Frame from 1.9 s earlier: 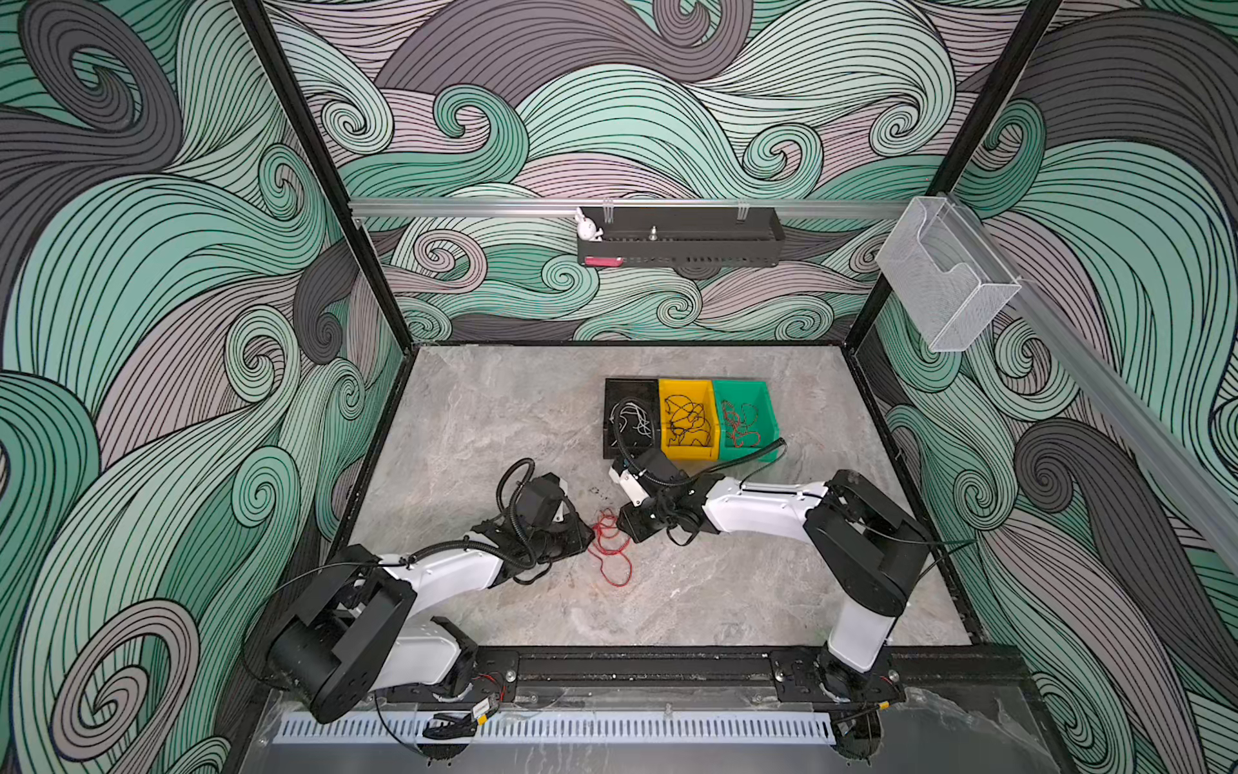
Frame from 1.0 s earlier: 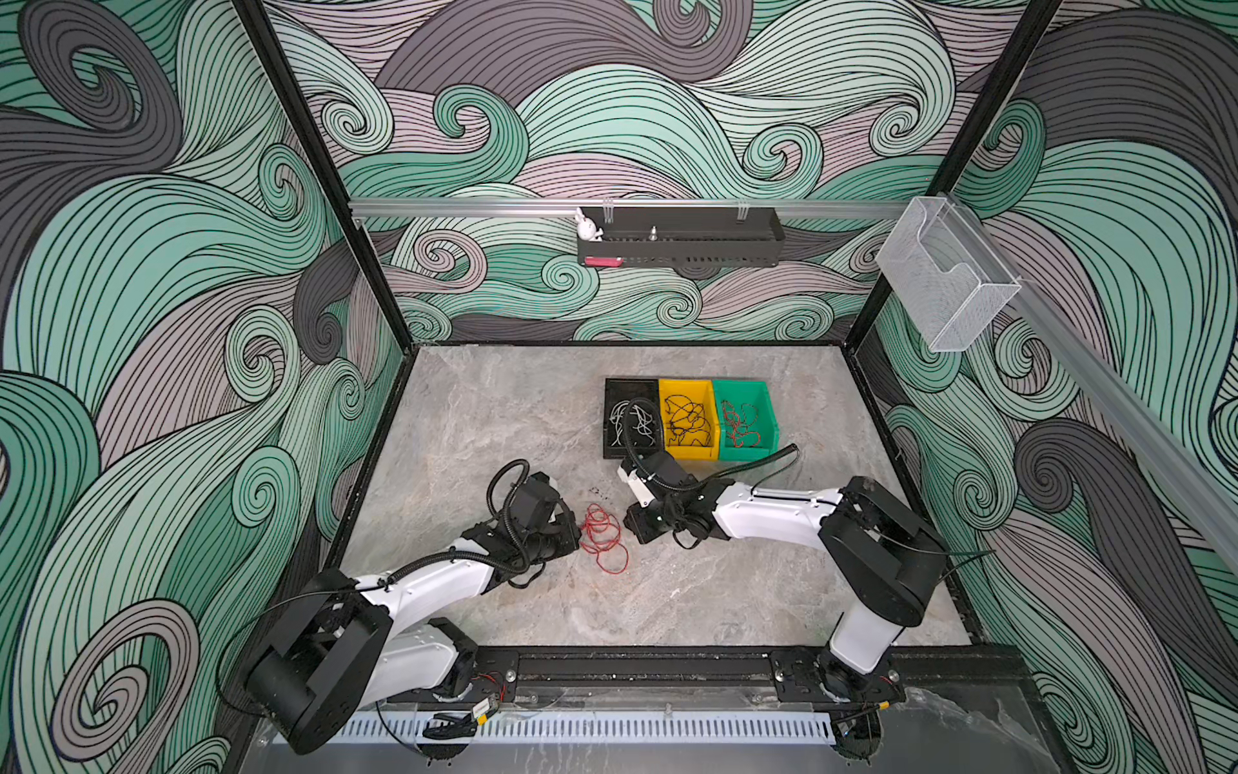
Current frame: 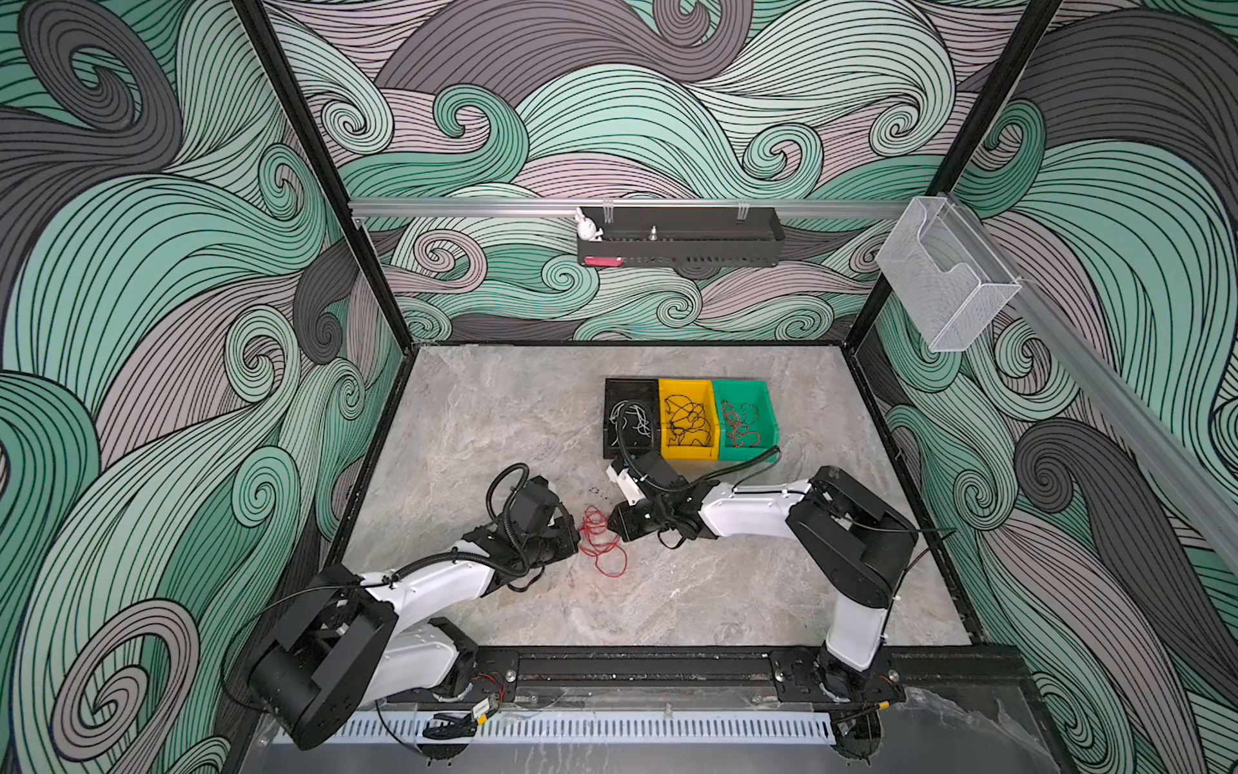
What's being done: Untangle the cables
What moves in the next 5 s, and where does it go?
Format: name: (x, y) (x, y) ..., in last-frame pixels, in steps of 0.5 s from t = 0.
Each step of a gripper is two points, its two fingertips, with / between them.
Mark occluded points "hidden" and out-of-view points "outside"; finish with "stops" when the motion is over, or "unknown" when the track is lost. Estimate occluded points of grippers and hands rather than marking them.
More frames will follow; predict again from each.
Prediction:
red cable: (598, 530) (601, 519) (623, 516) (637, 515) (631, 514) (661, 512) (684, 516) (712, 493) (727, 479) (716, 482) (736, 458)
red cable: (602, 544) (603, 538) (609, 537) (610, 534) (589, 532) (594, 529) (602, 531) (586, 531) stops
left gripper: (580, 538)/(578, 544) (579, 538)/(577, 544) (570, 544)/(568, 550) (560, 546)/(558, 551) (550, 545)/(548, 551) (539, 543)/(537, 548) (532, 543)/(530, 549) stops
right gripper: (607, 521)/(611, 528) (620, 508)/(624, 516) (648, 500)/(651, 509) (672, 493)/(674, 503) (682, 492)/(684, 501) (732, 496)/(734, 503) (763, 499)/(765, 504) (771, 498)/(773, 504) (761, 498)/(763, 503) (743, 495)/(745, 501) (760, 460)/(761, 467)

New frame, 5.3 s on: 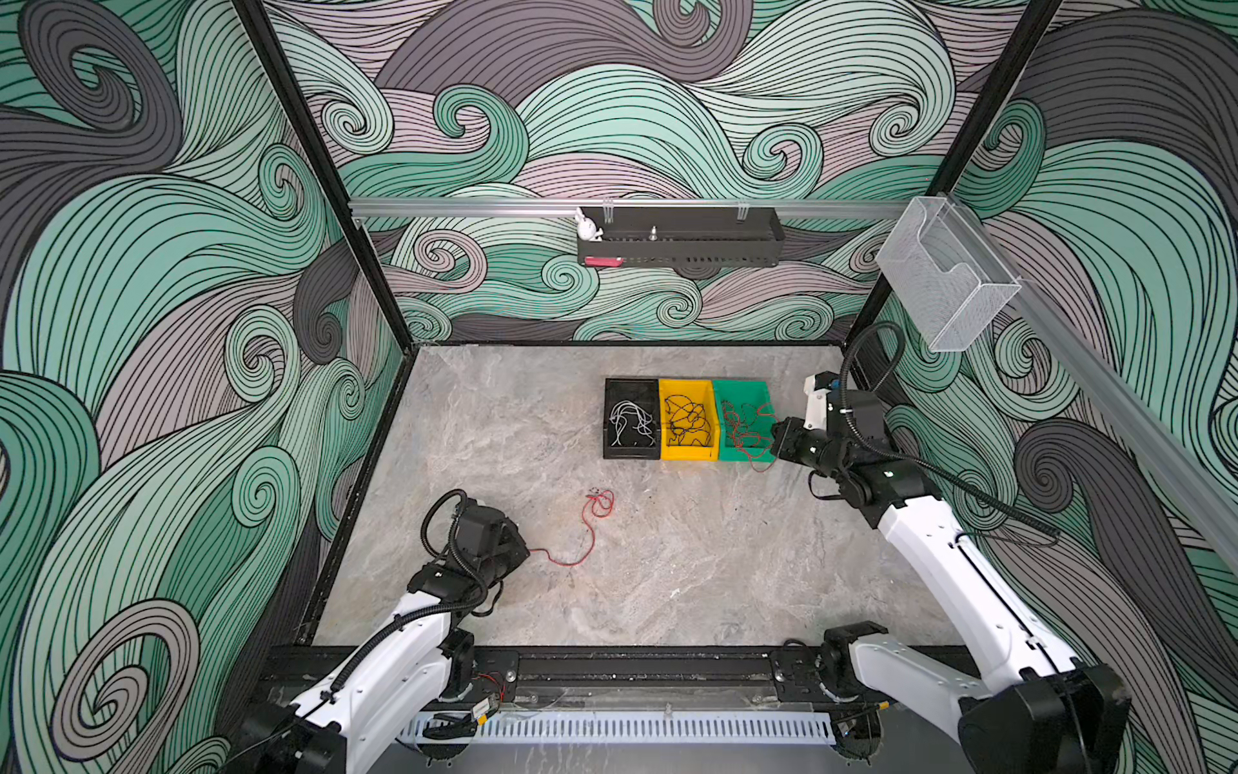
red cable: (749, 441) (756, 401) (751, 407) stops
red cable: (578, 526) (578, 526) (580, 527) (581, 528) (582, 528) (585, 530) (588, 533) (589, 534) (604, 540) (615, 550) (618, 555)
left gripper: (530, 548)/(528, 553) (530, 548)/(528, 553) (531, 548)/(529, 554) (531, 549)/(529, 555) (532, 550)/(530, 555) (532, 550)/(530, 555) (533, 550)/(531, 555) (537, 550)/(535, 555) (548, 545)/(545, 552) (557, 542)/(554, 550) (558, 543)/(554, 551)
right gripper: (772, 437)/(772, 445) (774, 391)/(774, 399) (766, 395)/(767, 403) (758, 399)/(760, 407) (755, 403)/(757, 411) (748, 405)/(750, 416) (737, 404)/(739, 418) (740, 401)/(743, 416) (704, 437)/(711, 454) (657, 493)/(666, 509) (646, 521)/(656, 535)

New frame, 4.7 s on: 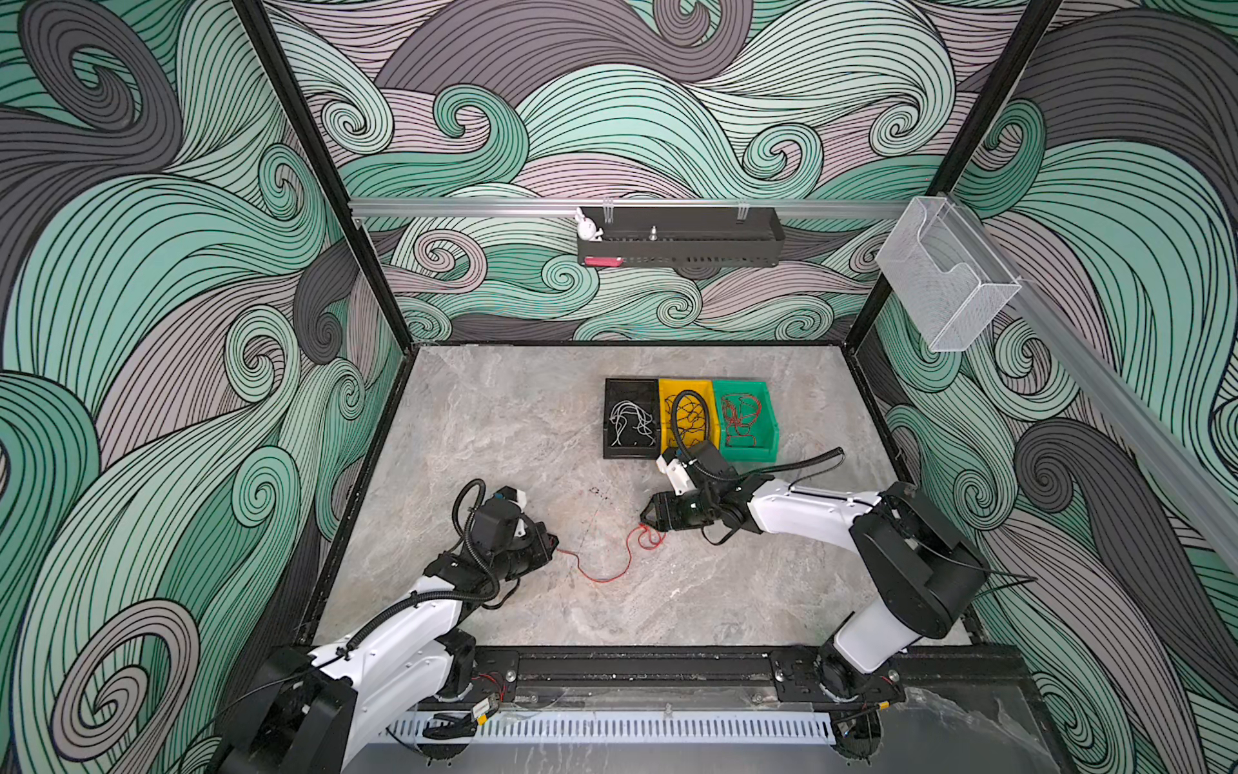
red cable: (617, 553) (619, 557) (618, 555) (613, 547) (612, 546) (614, 539) (623, 529) (639, 519) (633, 533) (634, 550) (647, 550)
left gripper: (559, 542)/(555, 550) (557, 543)/(554, 551) (556, 543)/(552, 550) (555, 542)/(551, 550) (555, 543)/(551, 551) (553, 545)/(550, 552) (546, 549)/(544, 555) (538, 546)/(536, 554) (559, 538)/(556, 546) (583, 532)/(579, 539) (596, 530)/(592, 539)
right gripper: (640, 515)/(650, 530) (650, 524)/(660, 538) (656, 526)/(666, 540) (657, 522)/(668, 537) (651, 522)/(659, 533) (658, 516)/(663, 524) (685, 507)/(688, 515) (727, 496)/(729, 504) (697, 504)/(704, 516) (671, 515)/(680, 529) (676, 506)/(687, 527)

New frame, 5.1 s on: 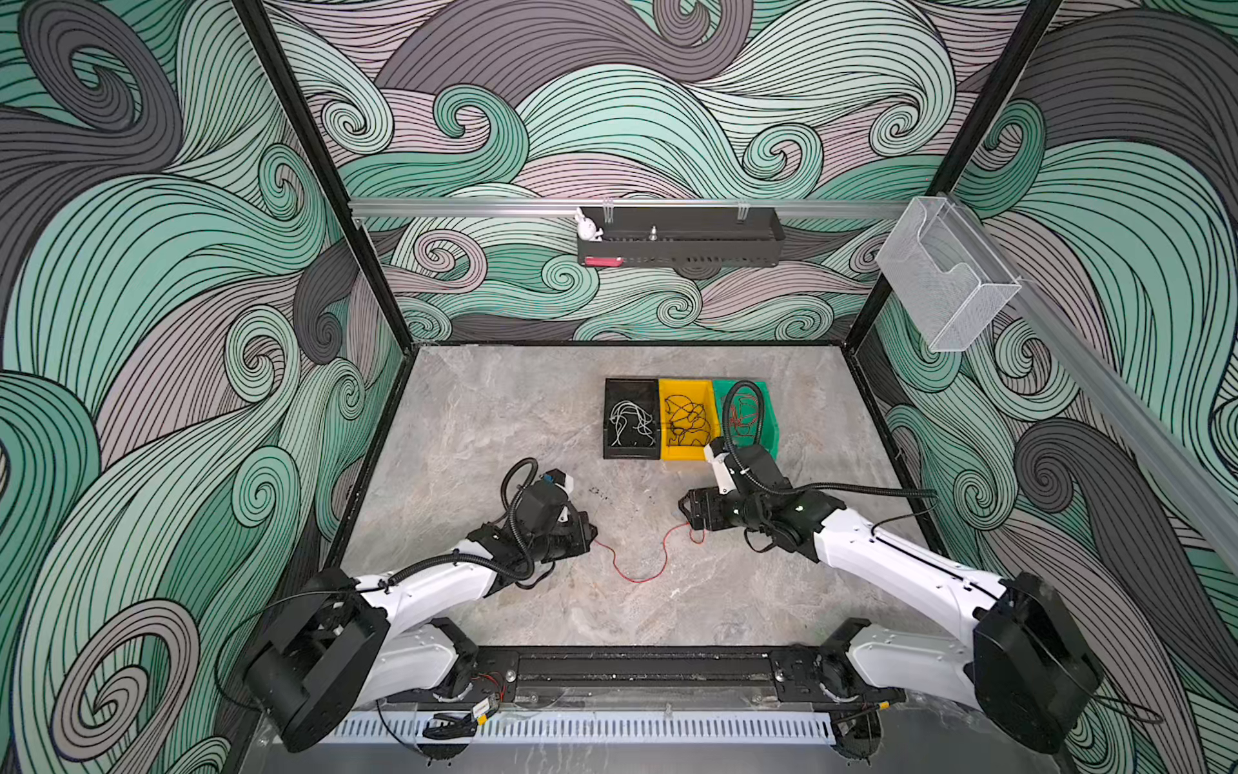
red cable: (650, 550) (654, 555) (648, 569) (647, 575) (664, 559) (666, 550) (669, 553) (669, 548) (671, 548) (680, 546) (688, 550)
left gripper: (598, 530)/(594, 540) (604, 532)/(600, 540) (608, 534)/(604, 542) (609, 536)/(606, 545) (612, 534)/(608, 541) (617, 526)/(615, 534) (621, 528)/(619, 536) (621, 522)/(619, 530) (619, 522)/(617, 530) (630, 508)/(626, 515) (632, 501)/(629, 508)
right gripper: (679, 503)/(691, 526) (679, 515)/(694, 536) (667, 534)/(681, 549) (657, 541)/(673, 556) (676, 510)/(691, 533) (683, 522)/(699, 545) (663, 546)/(679, 561) (662, 532)/(679, 550) (673, 532)/(694, 555) (645, 539)/(667, 556) (629, 538)/(647, 549)

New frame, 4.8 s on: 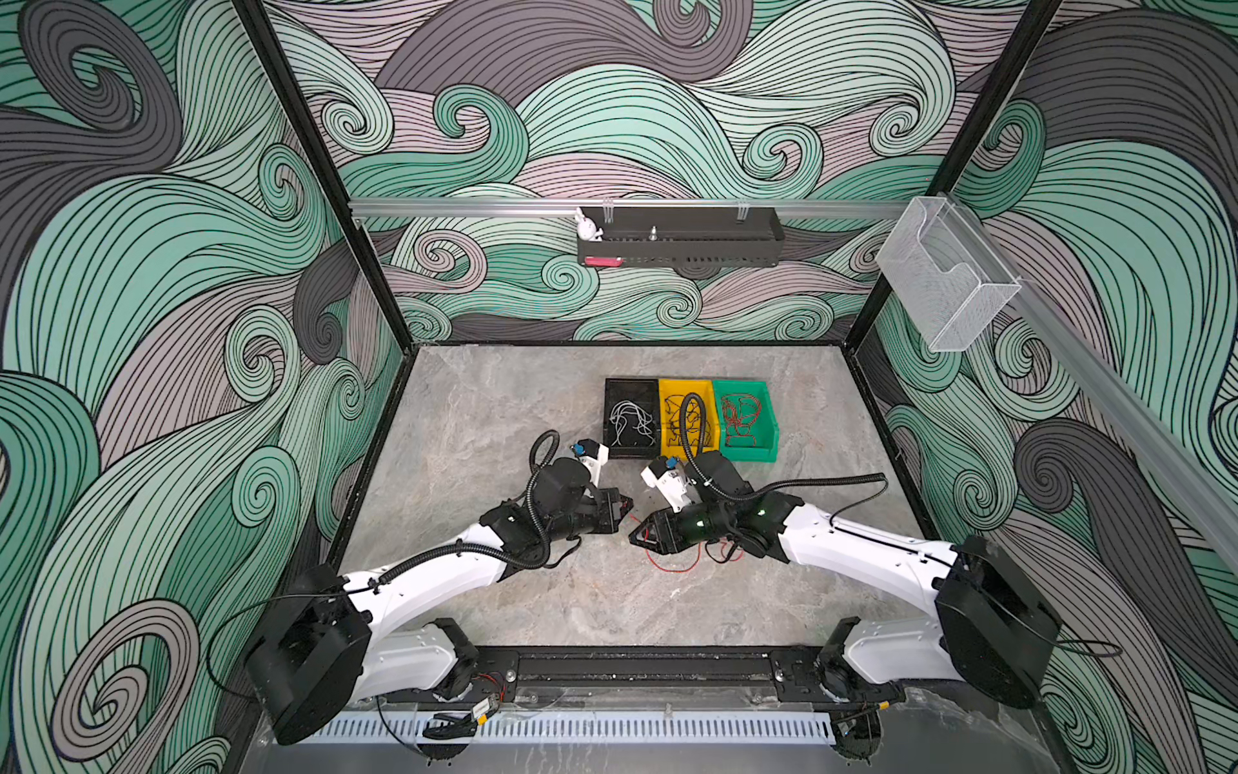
red cable: (689, 551) (687, 546) (689, 548) (692, 547) (714, 507) (749, 442) (740, 396) (746, 401) (752, 410) (754, 421) (754, 428)
left gripper: (632, 501)/(629, 509) (632, 499)/(629, 507) (637, 501)/(632, 509) (640, 503)/(634, 512) (636, 501)/(622, 524) (631, 503)/(612, 534) stops
right gripper: (629, 538)/(648, 550) (631, 538)/(644, 548) (636, 535)/(645, 543) (642, 529)/(648, 537) (667, 482)/(672, 488) (696, 399)/(700, 405) (704, 349)/(708, 355) (718, 355)/(722, 361) (731, 373)/(735, 379) (741, 393)/(745, 399) (740, 406)/(744, 415)

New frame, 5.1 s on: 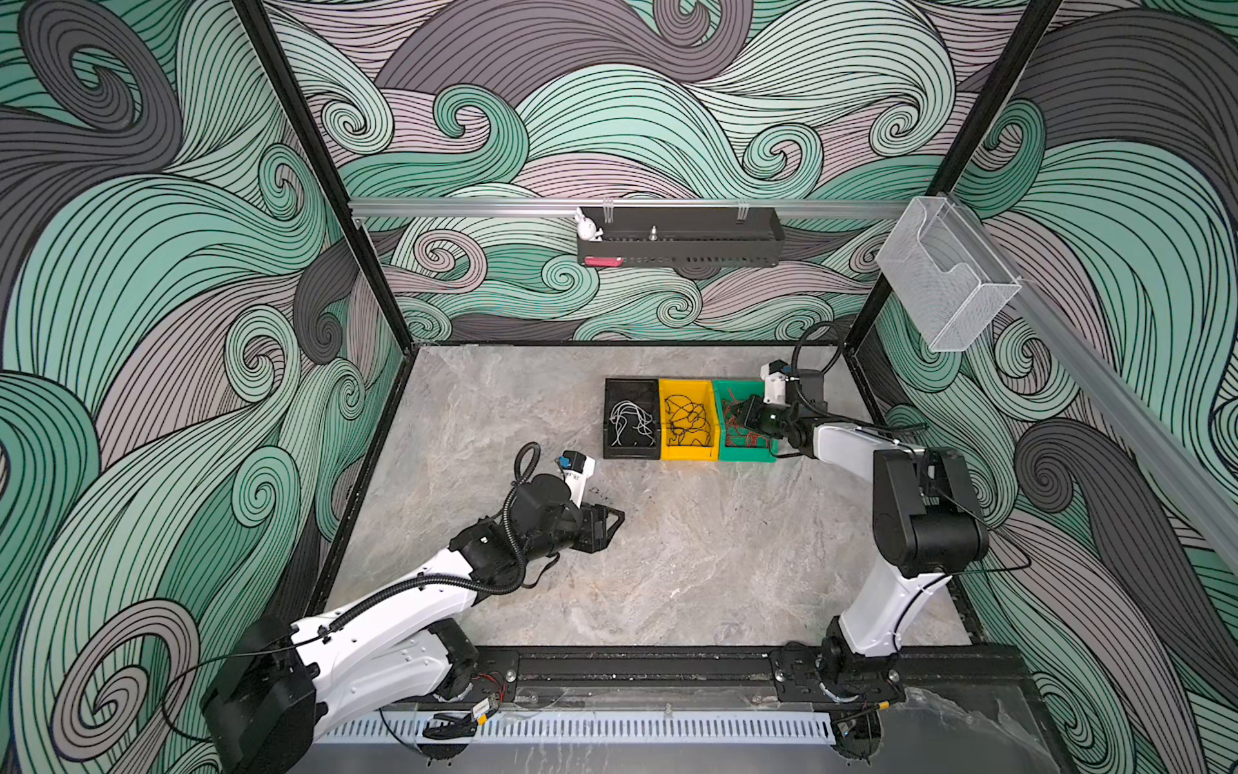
left gripper: (625, 511)/(606, 542) (620, 510)/(601, 542) (615, 509)/(596, 543) (611, 509)/(591, 544) (601, 509)/(585, 544) (598, 509)/(582, 544) stops
right gripper: (739, 408)/(743, 418) (736, 409)/(740, 420) (732, 410)/(737, 422) (730, 409)/(736, 423) (743, 395)/(745, 408) (746, 425)/(748, 440) (764, 445)/(765, 457) (761, 427)/(763, 437) (747, 408)/(749, 418) (740, 411)/(747, 419) (734, 416)/(747, 423)

